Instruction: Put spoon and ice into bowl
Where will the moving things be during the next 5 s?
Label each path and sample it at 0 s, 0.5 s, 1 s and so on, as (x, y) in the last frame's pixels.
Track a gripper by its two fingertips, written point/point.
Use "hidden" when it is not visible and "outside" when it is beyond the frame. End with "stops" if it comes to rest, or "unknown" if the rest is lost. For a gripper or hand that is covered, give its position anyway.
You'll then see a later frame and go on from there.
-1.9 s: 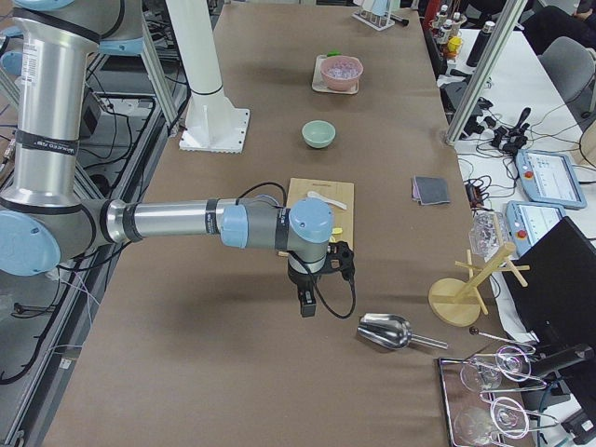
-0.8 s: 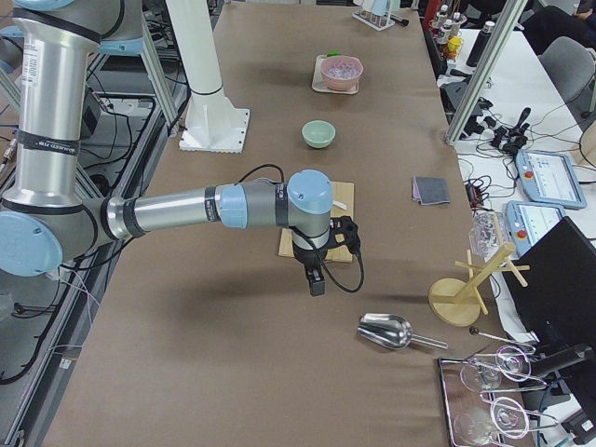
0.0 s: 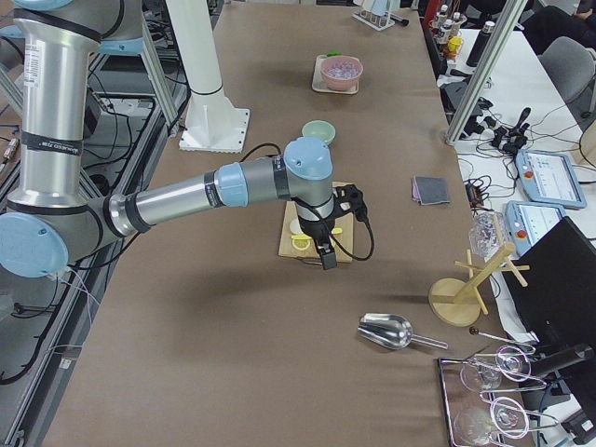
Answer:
robot's left gripper: outside outside outside (356, 18)/(352, 22) (350, 46)/(345, 53) (344, 62)/(340, 69) (344, 65)/(340, 72) (343, 67)/(341, 73) (343, 67)/(340, 74) (343, 69)/(342, 72) (343, 66)/(342, 69)
robot's right gripper: (317, 237)/(328, 266) (324, 232)/(336, 260) (338, 213)/(347, 241) (344, 198)/(348, 225) stops

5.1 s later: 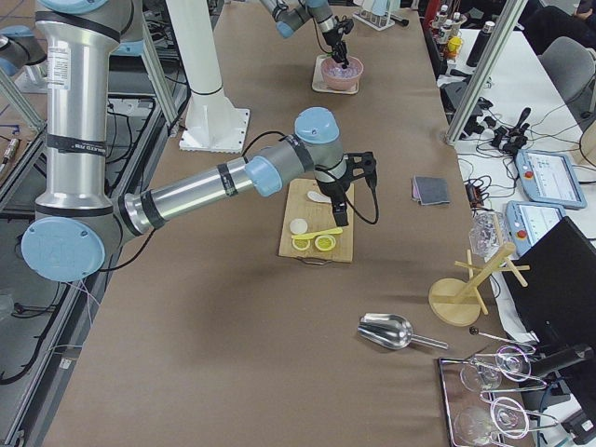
clear ice cube: (346, 67) hidden hidden hidden hidden hidden hidden hidden (319, 139) stops
robot's left gripper: (343, 65)/(341, 68) (342, 67)/(341, 68) (328, 97)/(327, 99) (315, 122)/(314, 123) (315, 124)/(314, 125) (318, 109)/(315, 113) (336, 66)/(334, 73) (356, 7)/(350, 18) outside stops
robot's right gripper: (342, 197)/(345, 224) (342, 197)/(345, 224) (342, 196)/(345, 223) (342, 196)/(345, 223) (341, 196)/(345, 223) (341, 193)/(344, 220) (339, 187)/(339, 211) (331, 182)/(330, 203) (330, 189)/(328, 207) (331, 194)/(328, 207) (330, 197)/(327, 206)

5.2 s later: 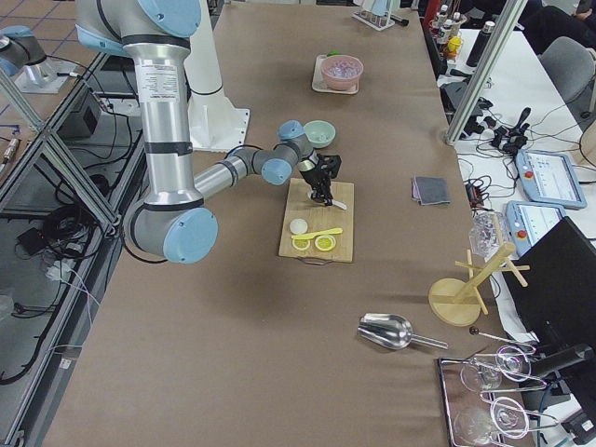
white spoon: (325, 199) (326, 181) (327, 163) (327, 147) (326, 137) (323, 136) (322, 139) (322, 139) hidden hidden (322, 139)
robot's right gripper: (330, 200)/(328, 206) (330, 199)/(329, 203) (335, 176)/(334, 179) (330, 146)/(328, 148) (327, 132)/(325, 135) (330, 132)/(325, 137) (339, 121)/(329, 134) (350, 130)/(346, 144) (358, 160)/(362, 178) (344, 213)/(351, 238) (311, 259)/(313, 289)

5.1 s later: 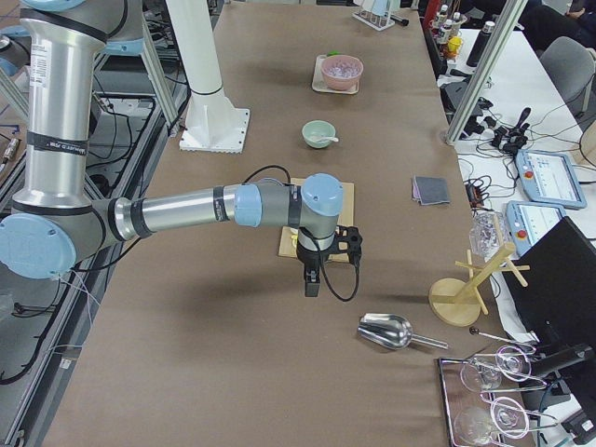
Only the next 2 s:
robot's right gripper: (307, 263)/(309, 294) (295, 275)/(294, 307) (293, 270)/(292, 302) stops

